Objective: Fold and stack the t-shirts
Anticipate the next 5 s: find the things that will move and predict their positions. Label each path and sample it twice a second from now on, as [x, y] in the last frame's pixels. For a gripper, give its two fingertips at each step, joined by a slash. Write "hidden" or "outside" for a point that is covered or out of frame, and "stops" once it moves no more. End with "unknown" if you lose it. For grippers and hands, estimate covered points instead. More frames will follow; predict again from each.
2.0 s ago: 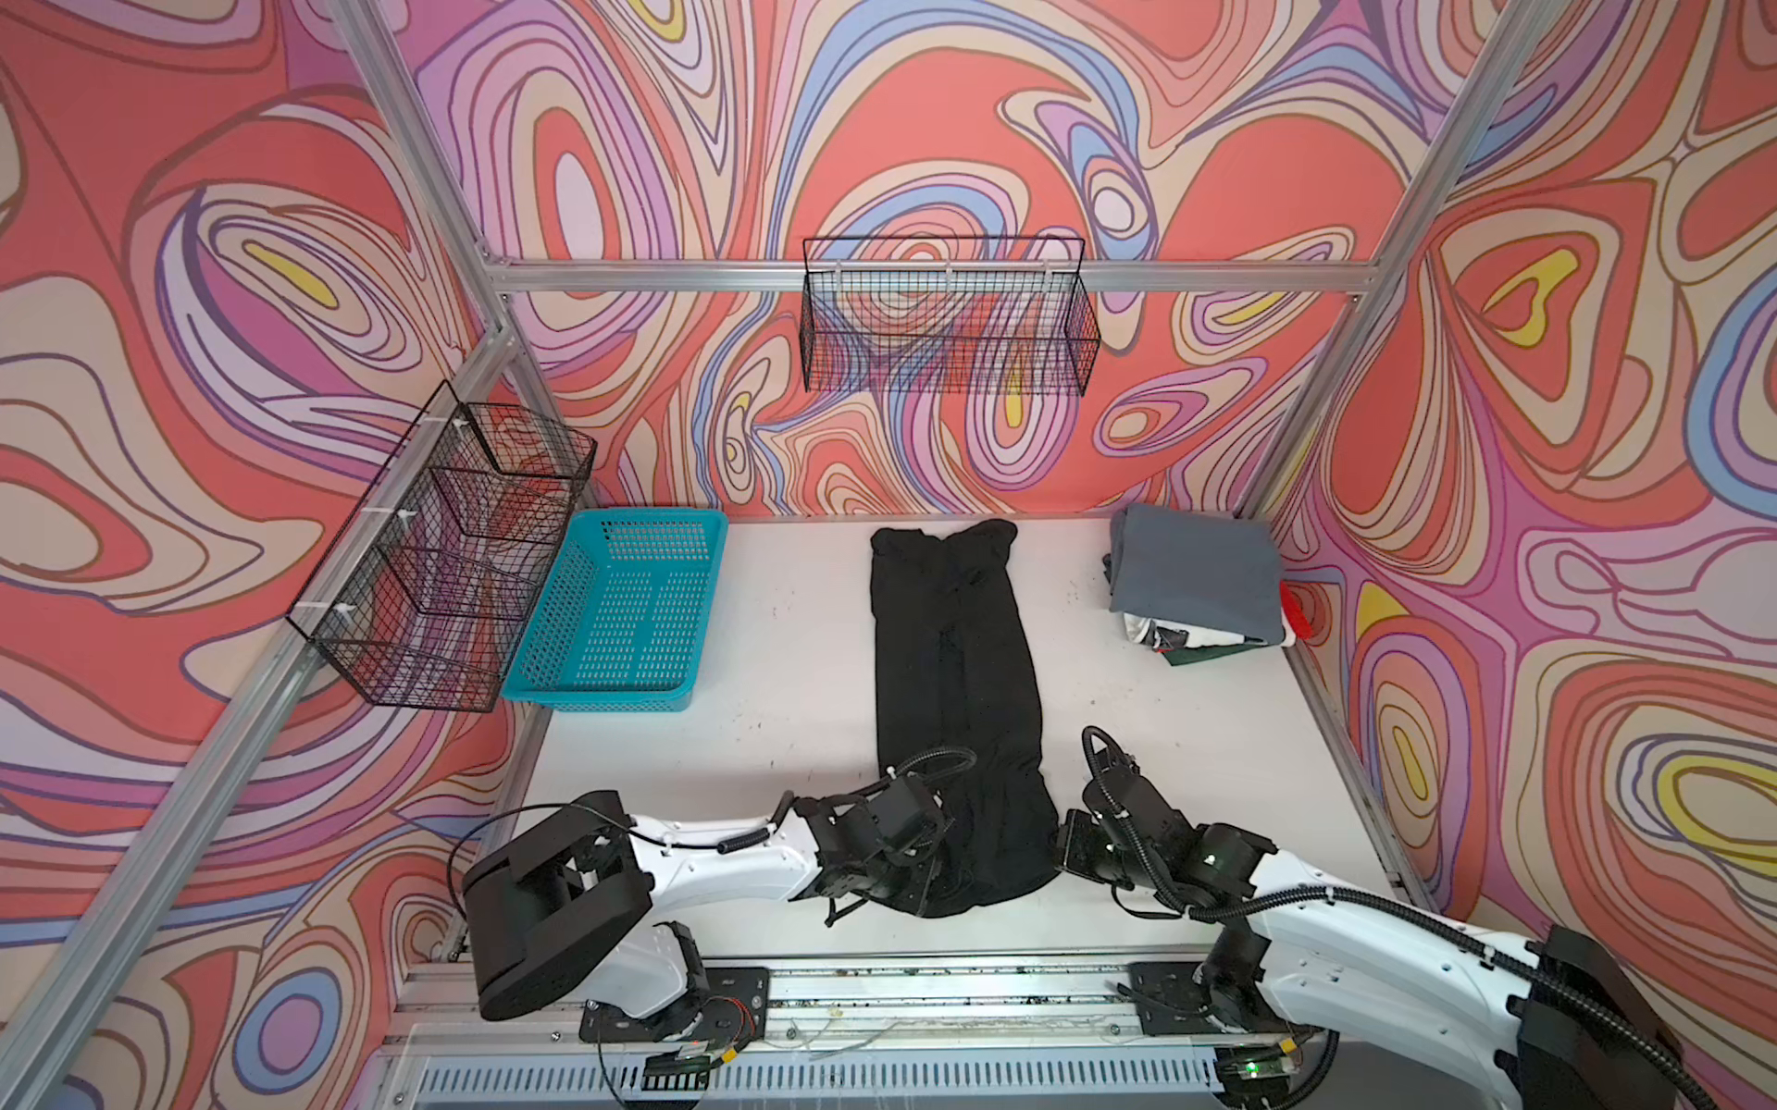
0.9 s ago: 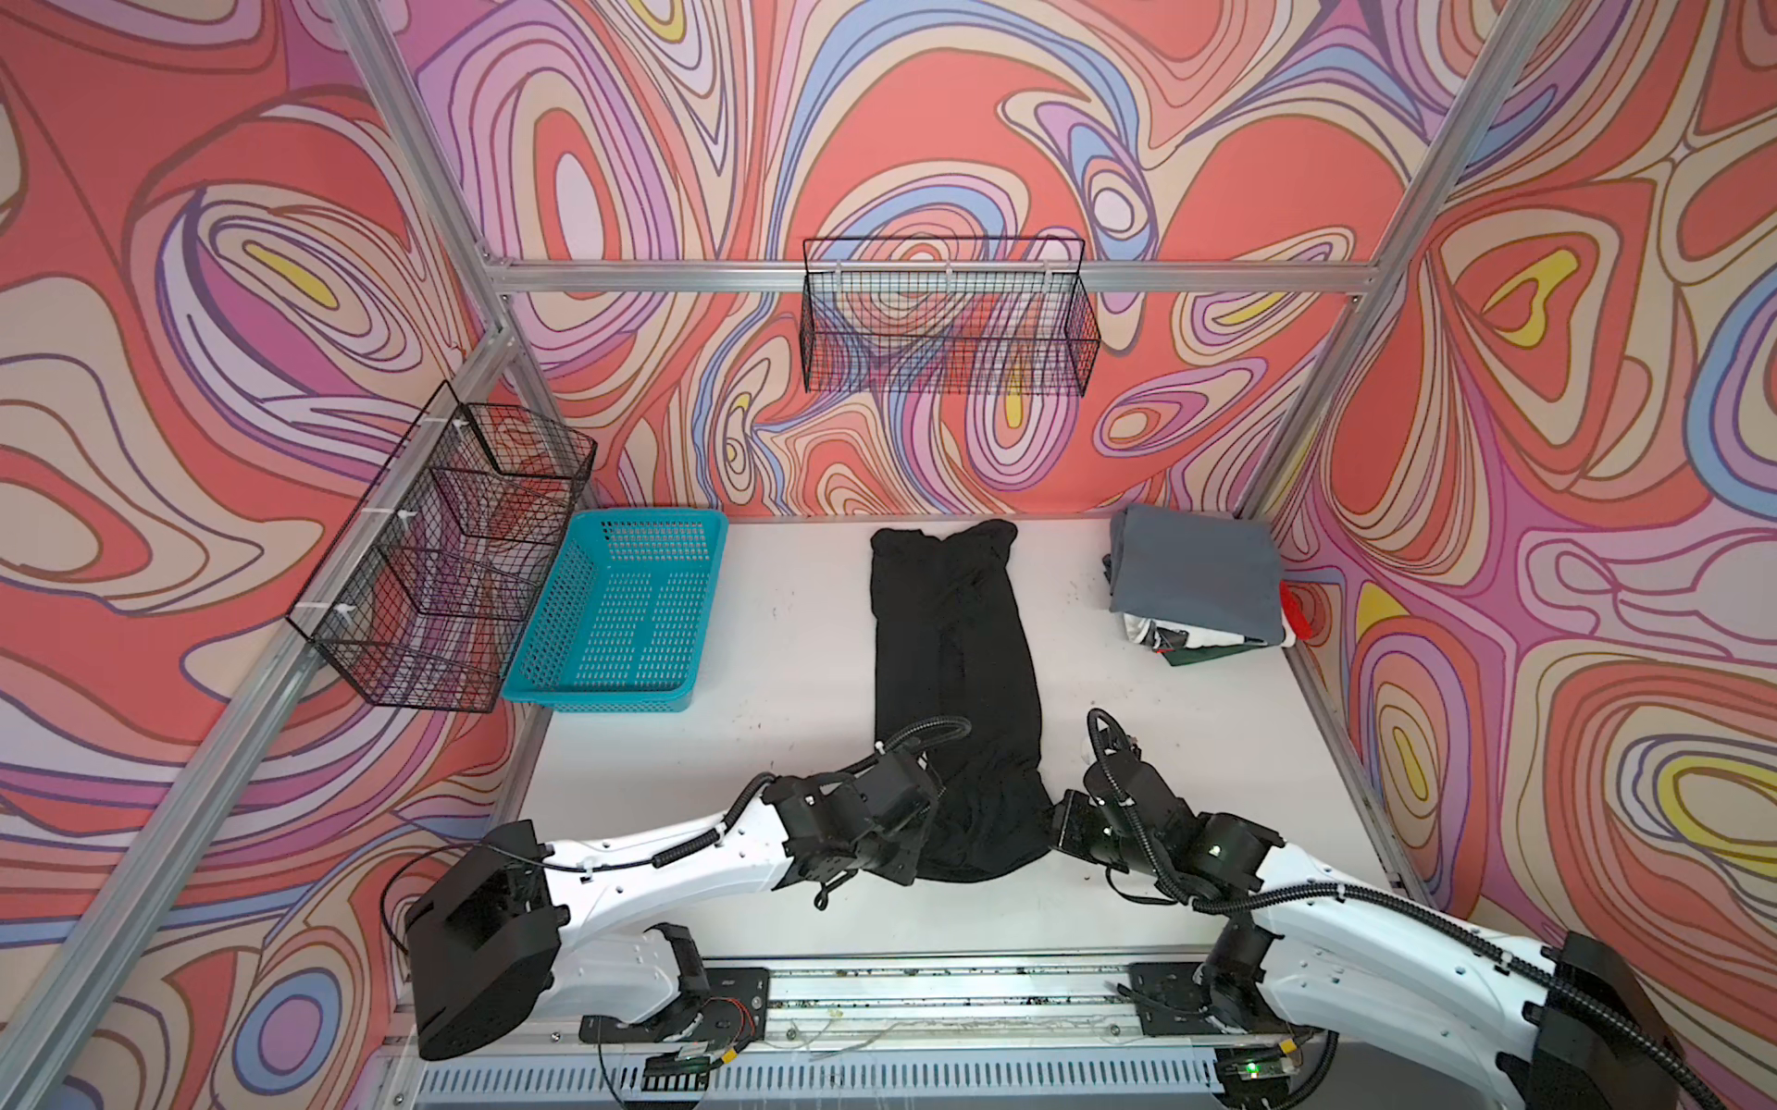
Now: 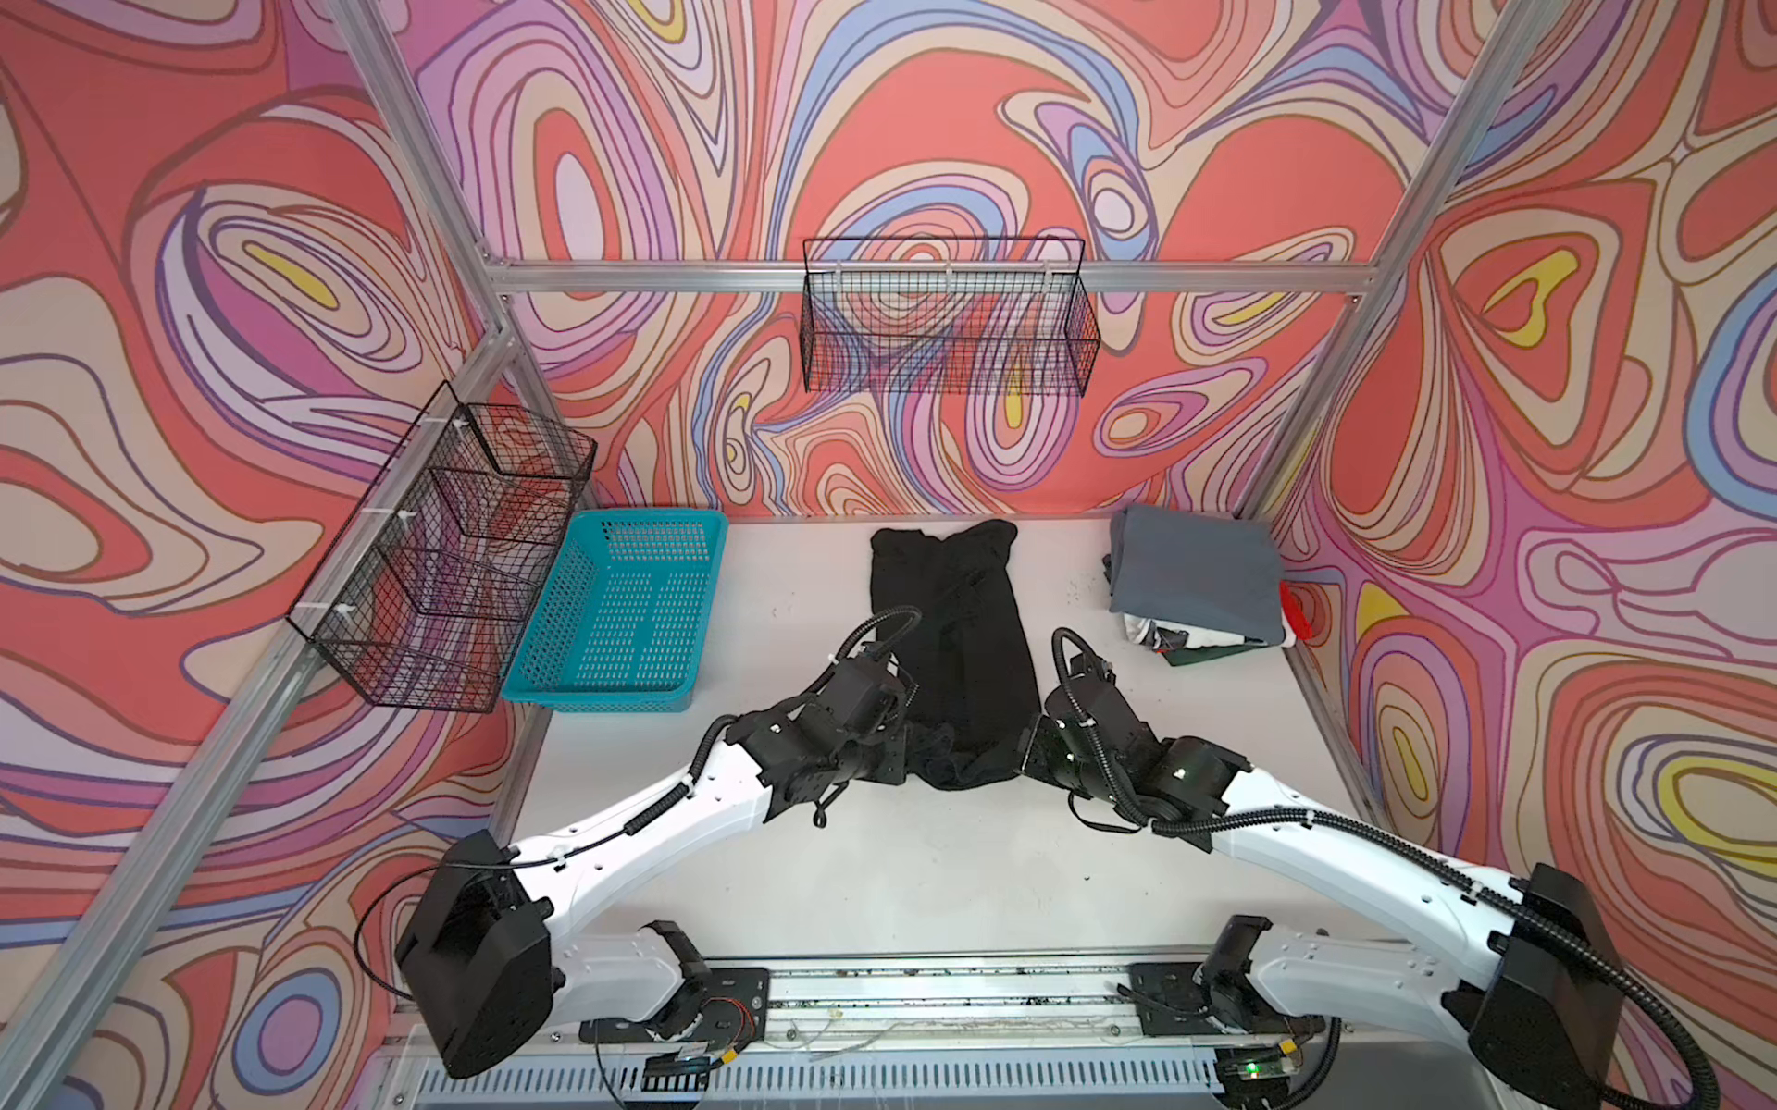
robot's left gripper: [896, 743]/[896, 743] [898, 710]/[898, 710] [896, 696]/[896, 696] [895, 671]/[896, 671] [892, 660]/[892, 660] [893, 653]/[893, 653] [885, 651]/[898, 650] [857, 648]/[896, 648] [907, 693]/[937, 695] [910, 632]/[939, 635] [874, 599]/[916, 605]
robot's right gripper: [1017, 740]/[1017, 740] [1035, 703]/[1035, 703] [1036, 694]/[1036, 694] [1018, 654]/[1018, 654] [1008, 639]/[1008, 639] [1010, 642]/[1010, 642] [1009, 642]/[1020, 646] [1004, 657]/[1023, 665] [978, 680]/[993, 688] [968, 642]/[984, 650] [984, 617]/[1022, 629]

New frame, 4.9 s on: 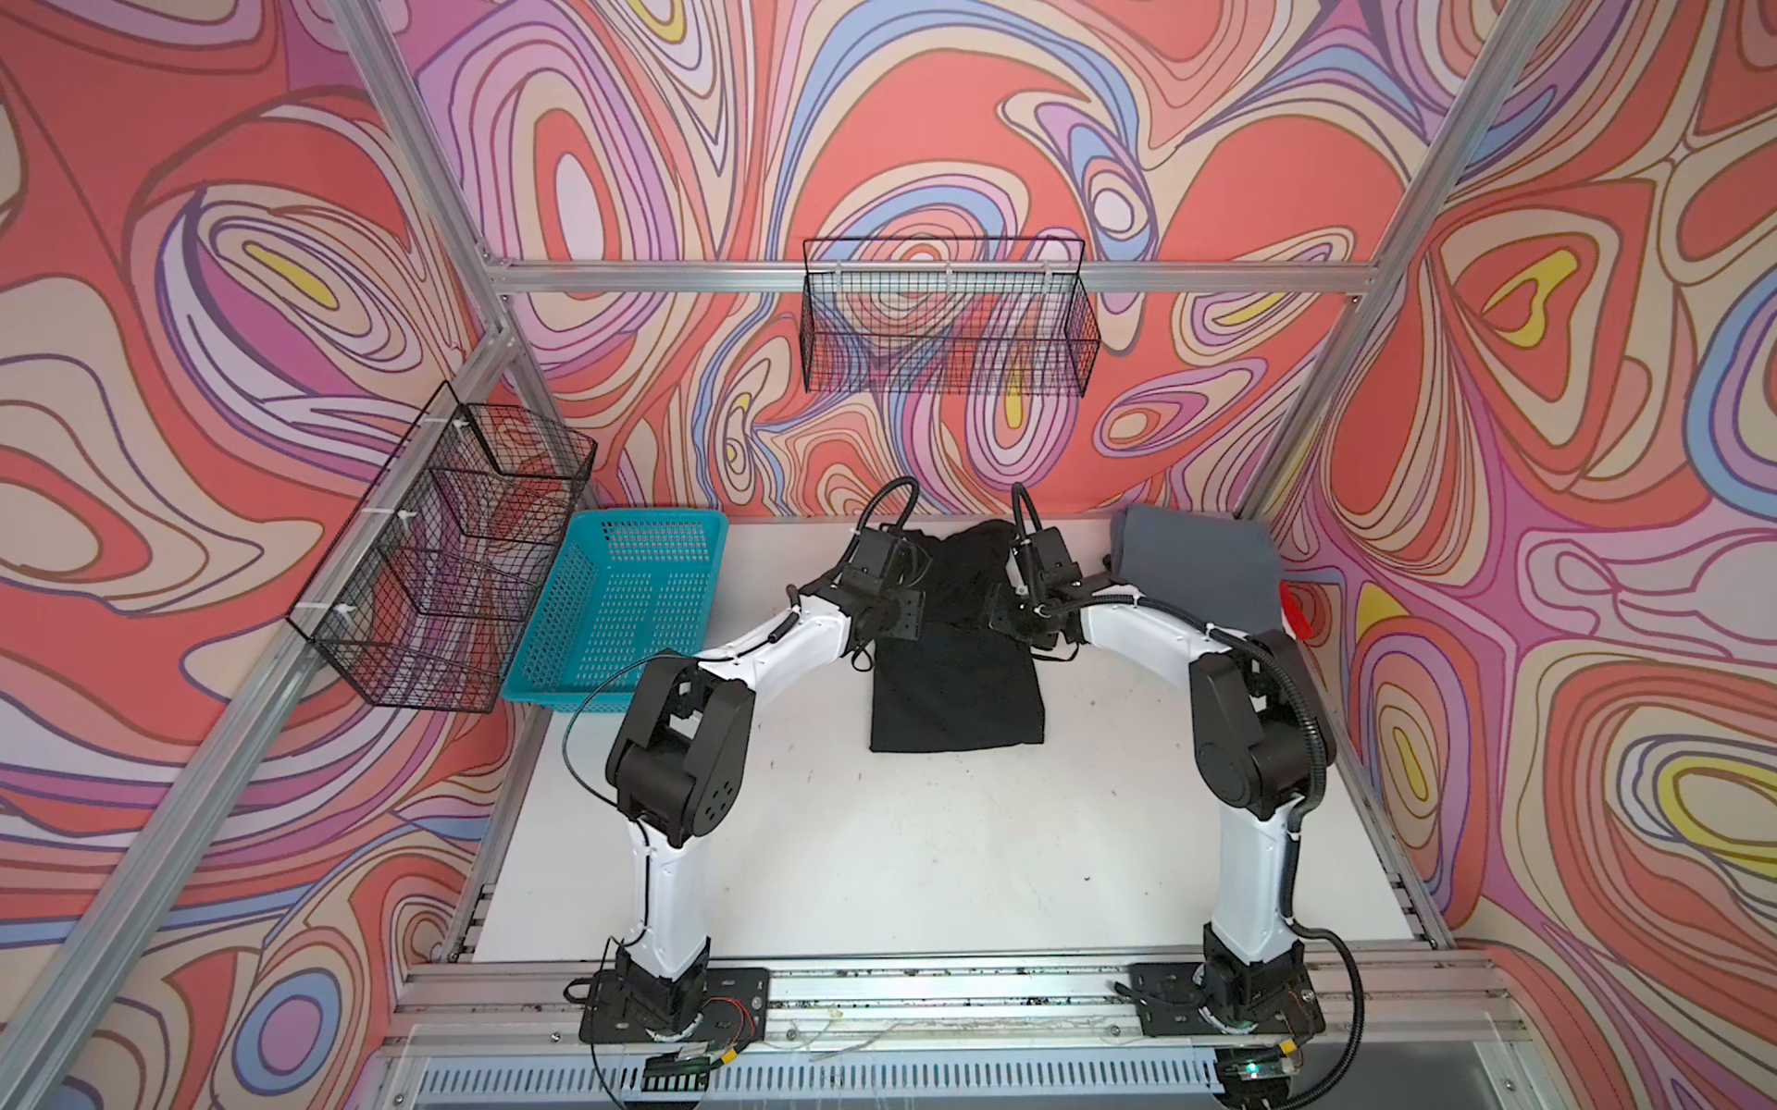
robot's left gripper: [880, 606]/[917, 610] [834, 637]/[891, 643] [815, 701]/[876, 700] [837, 741]/[888, 725] [863, 743]/[900, 725] [880, 739]/[897, 728] [888, 741]/[888, 741] [887, 721]/[887, 721] [889, 701]/[890, 701] [888, 687]/[888, 687] [884, 714]/[884, 714]
robot's right gripper: [980, 615]/[1016, 628] [1008, 634]/[1053, 649] [1020, 714]/[1059, 731] [1020, 723]/[1043, 736] [1015, 722]/[1029, 732] [1017, 729]/[1021, 731] [1020, 732]/[1021, 733] [1034, 720]/[1035, 720] [1047, 702]/[1048, 702] [1054, 691]/[1055, 692] [1042, 711]/[1043, 712]

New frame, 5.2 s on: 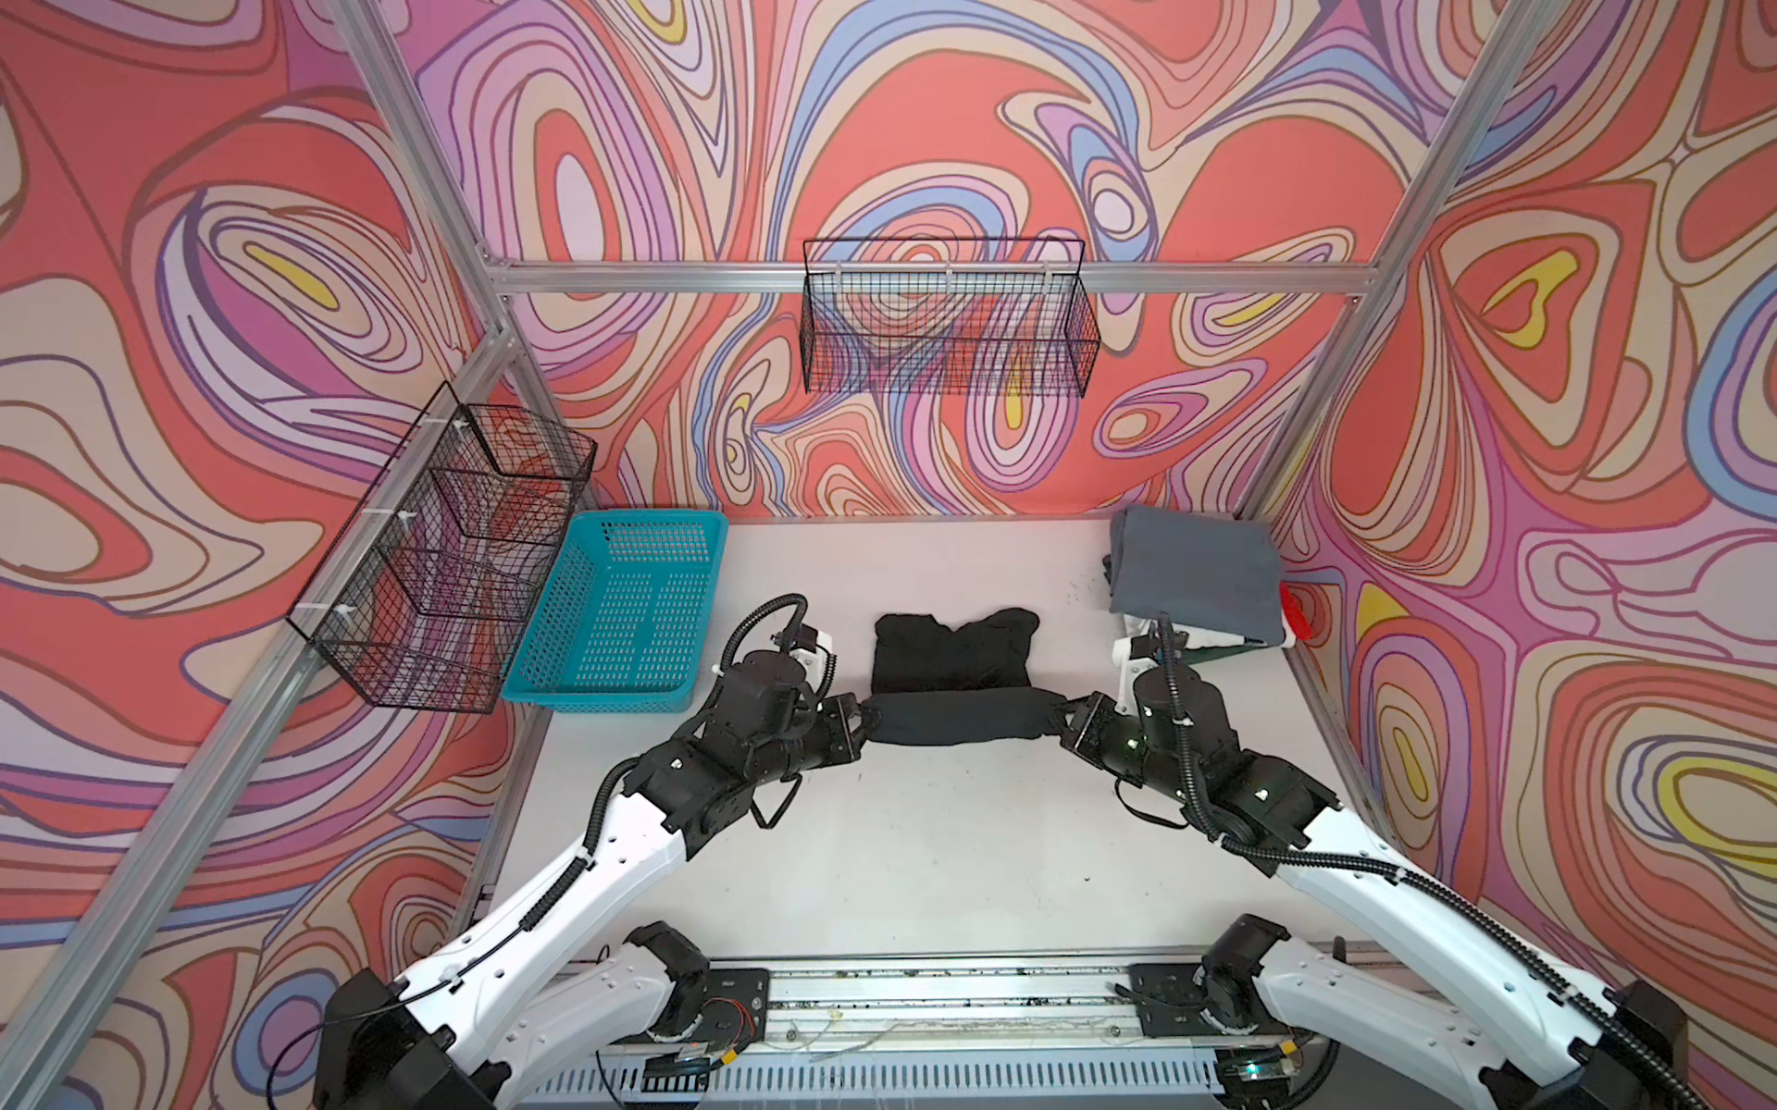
black t-shirt: [961, 680] [961, 680] [959, 678] [964, 676] [968, 672] [966, 664] [963, 656] [963, 647] stops
robot's left gripper: [874, 715]/[874, 715] [877, 715]/[877, 715] [877, 688]/[877, 688] [886, 662]/[886, 662] [890, 649]/[891, 649] [885, 630]/[886, 630] [889, 609]/[889, 609] [861, 609]/[909, 592] [833, 627]/[888, 614] [891, 630]/[938, 626] [894, 586]/[948, 590]
robot's right gripper: [1049, 708]/[1050, 708] [1054, 706]/[1055, 706] [1047, 675]/[1048, 676] [1053, 650]/[1054, 651] [1044, 629]/[1045, 629] [1028, 604]/[1029, 605] [1025, 597]/[1026, 597] [1014, 596]/[1037, 609] [1039, 599]/[1073, 615] [1003, 609]/[1028, 622] [992, 584]/[1020, 598]

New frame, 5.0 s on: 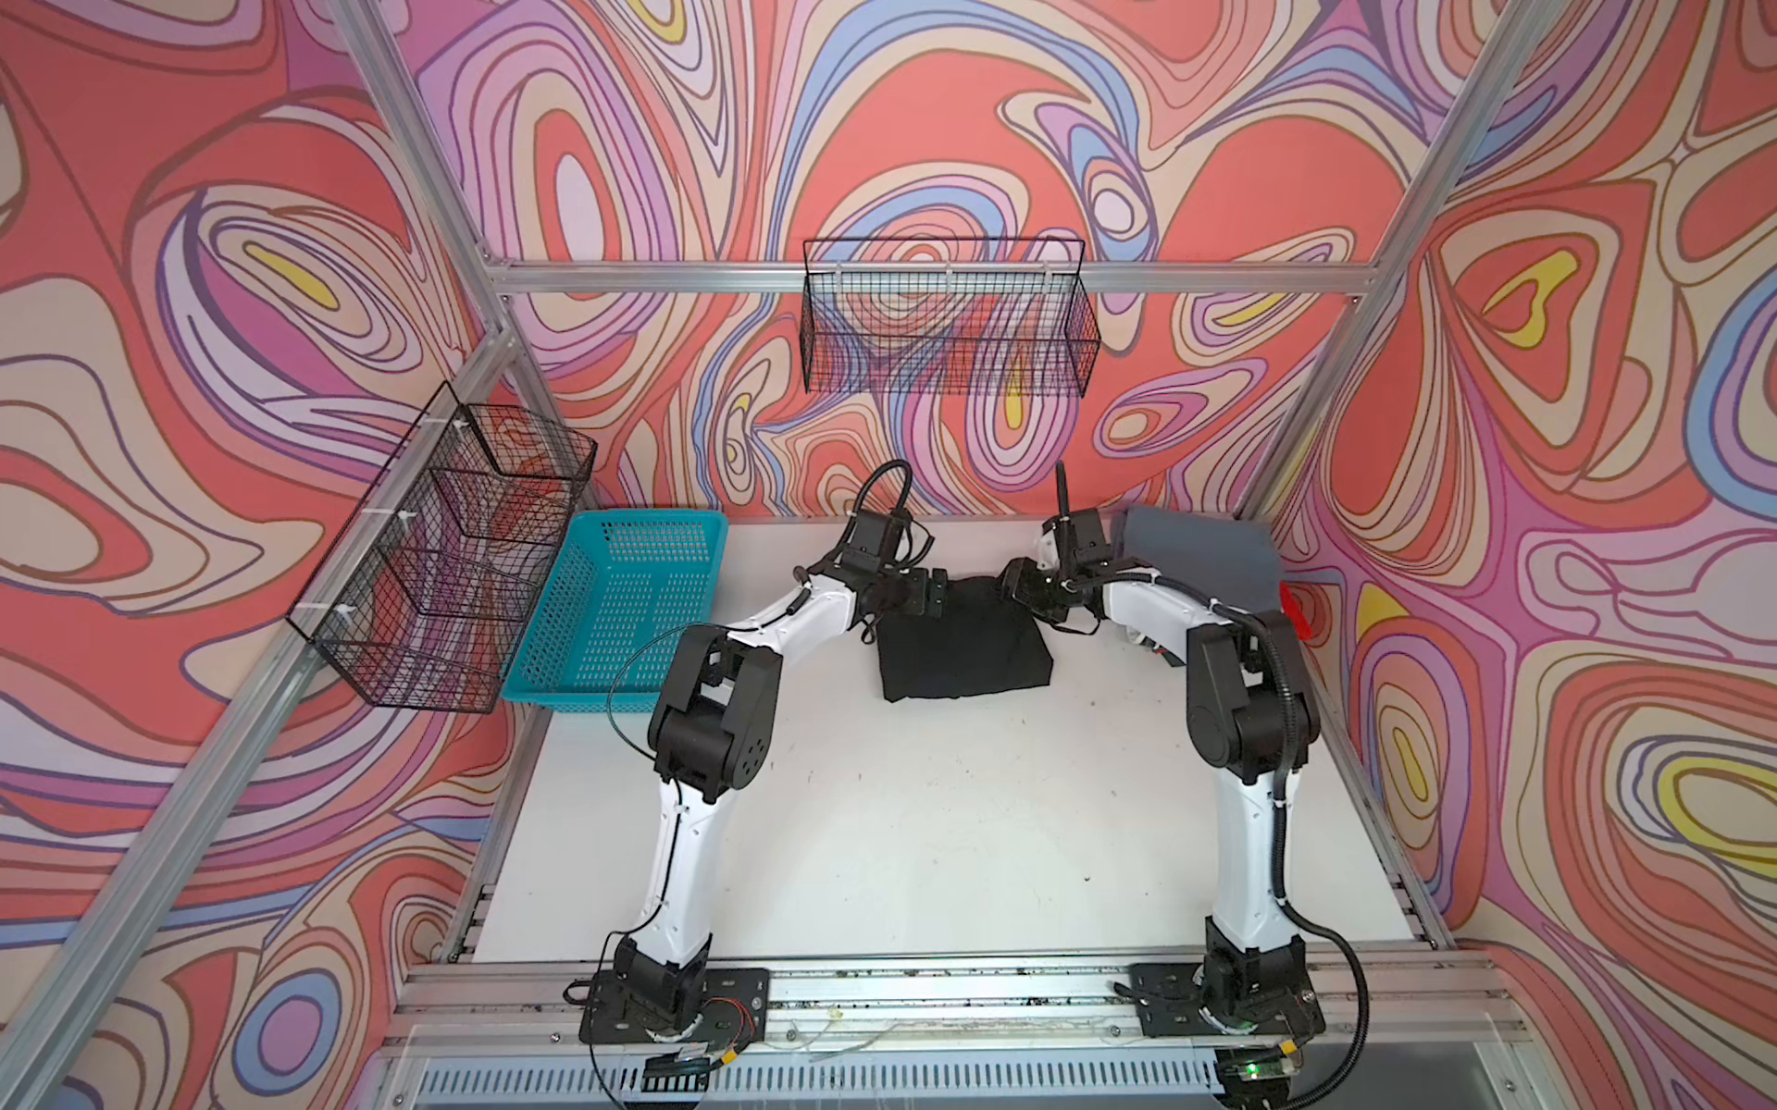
robot's left gripper: [896, 589]/[948, 592] [858, 568]/[914, 579] [841, 621]/[898, 610] [856, 659]/[905, 638] [873, 656]/[907, 640] [900, 642]/[903, 640] [915, 603]/[916, 603] [918, 597]/[919, 597] [920, 627]/[920, 626] [923, 627]/[923, 626] [915, 648]/[916, 647]
robot's right gripper: [991, 587]/[1017, 600] [1025, 568]/[1073, 589] [1028, 624]/[1071, 650] [1032, 639]/[1061, 663] [1026, 633]/[1052, 654] [1023, 633]/[1048, 654] [1019, 638]/[1059, 673] [1026, 646]/[1052, 691] [991, 664]/[1003, 714] [972, 683]/[977, 735] [979, 671]/[971, 718]

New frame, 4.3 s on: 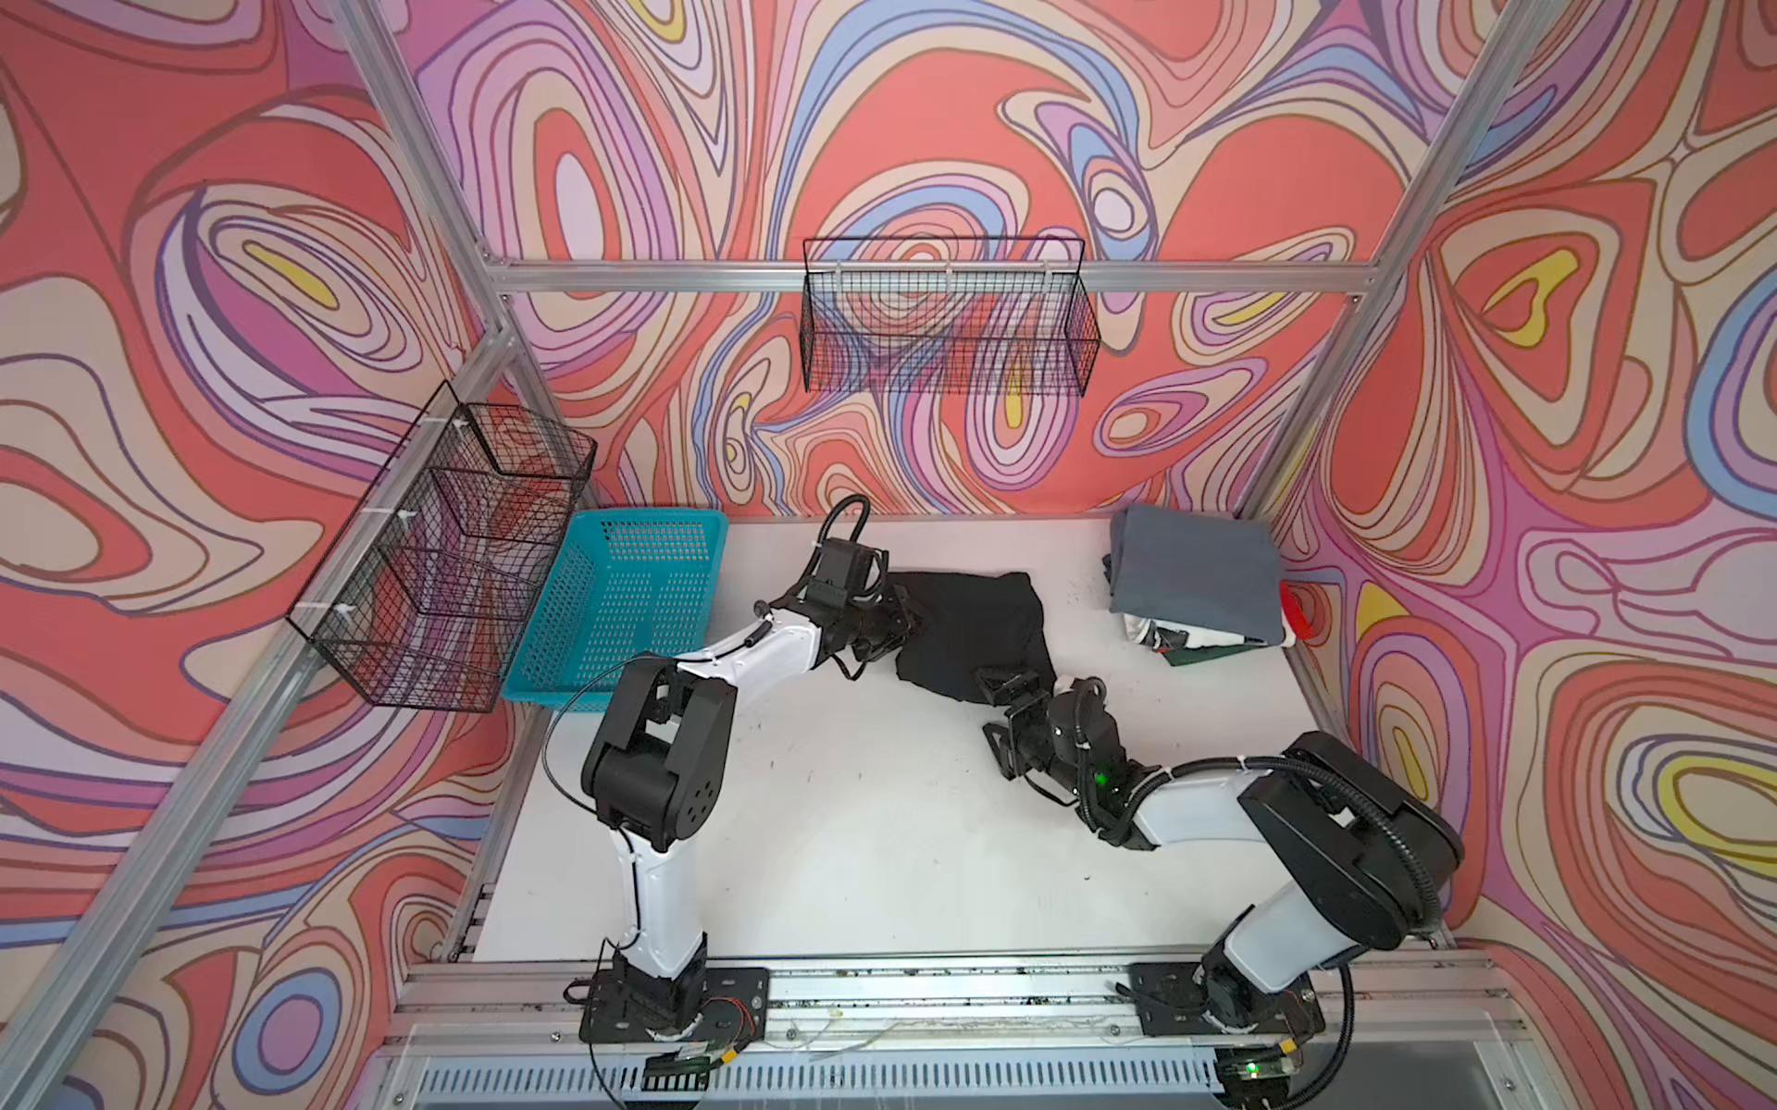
black t-shirt: [972, 635] [962, 639] [953, 642] [945, 642] [940, 639] [938, 623] [992, 580] [1049, 538] [1104, 511] [1155, 518] [1187, 556]
robot's left gripper: [922, 627]/[923, 627] [917, 644]/[918, 643] [907, 641]/[908, 641] [900, 643]/[900, 642] [887, 649]/[888, 648] [886, 643]/[887, 642] [968, 538]/[968, 538] [1012, 526]/[1012, 525] [1053, 523]/[1054, 523] [1101, 535]/[1102, 535] [1124, 555]/[1124, 555]
robot's right gripper: [978, 673]/[985, 724] [976, 679]/[974, 729] [992, 665]/[983, 711] [986, 652]/[980, 693] [989, 658]/[994, 685] [985, 627]/[985, 628] [1062, 534]/[1063, 536] [1092, 487]/[1094, 489] [1136, 466]/[1136, 467] [1210, 488]/[1210, 489] [1258, 549]/[1258, 551]

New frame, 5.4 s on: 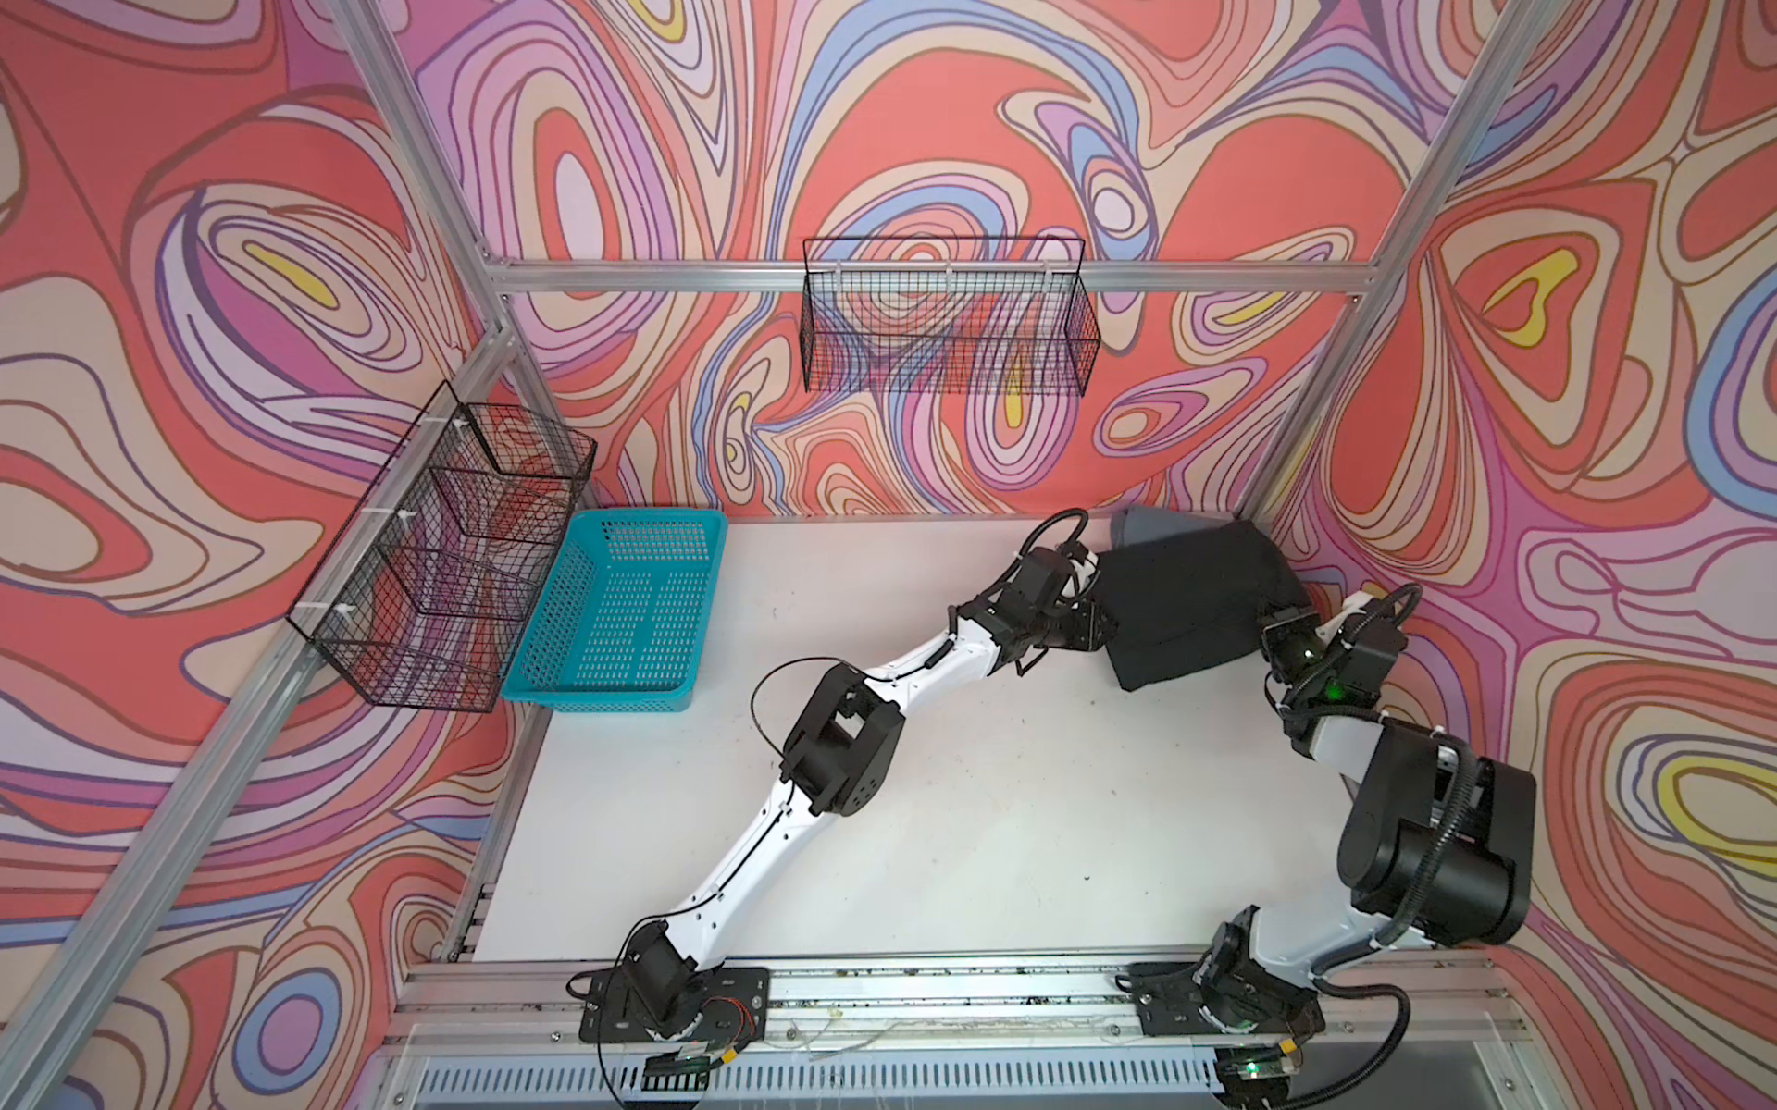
black t-shirt: [1197, 602] [1190, 610] [1193, 611] [1188, 614] [1186, 616] [1186, 616] [1183, 618] [1167, 630] [1093, 639] [1005, 647] [916, 655]
robot's left gripper: [1102, 626]/[1117, 627] [1050, 587]/[1079, 583] [1054, 594]/[1086, 587] [1028, 617]/[1063, 606] [1048, 598]/[1080, 586] [1092, 620]/[1127, 612] [1092, 637]/[1124, 629] [1110, 644]/[1111, 644] [1031, 616]/[1032, 616] [927, 666]/[928, 666] [827, 660]/[854, 653]
robot's right gripper: [1264, 601]/[1264, 603] [1287, 578]/[1310, 632] [1265, 555]/[1304, 599] [1197, 551]/[1252, 580] [1195, 568]/[1257, 592] [1190, 569]/[1250, 596] [1186, 570]/[1245, 597] [1180, 574]/[1239, 601] [1171, 579]/[1228, 605] [1139, 607]/[1193, 634] [1035, 648]/[1080, 673]

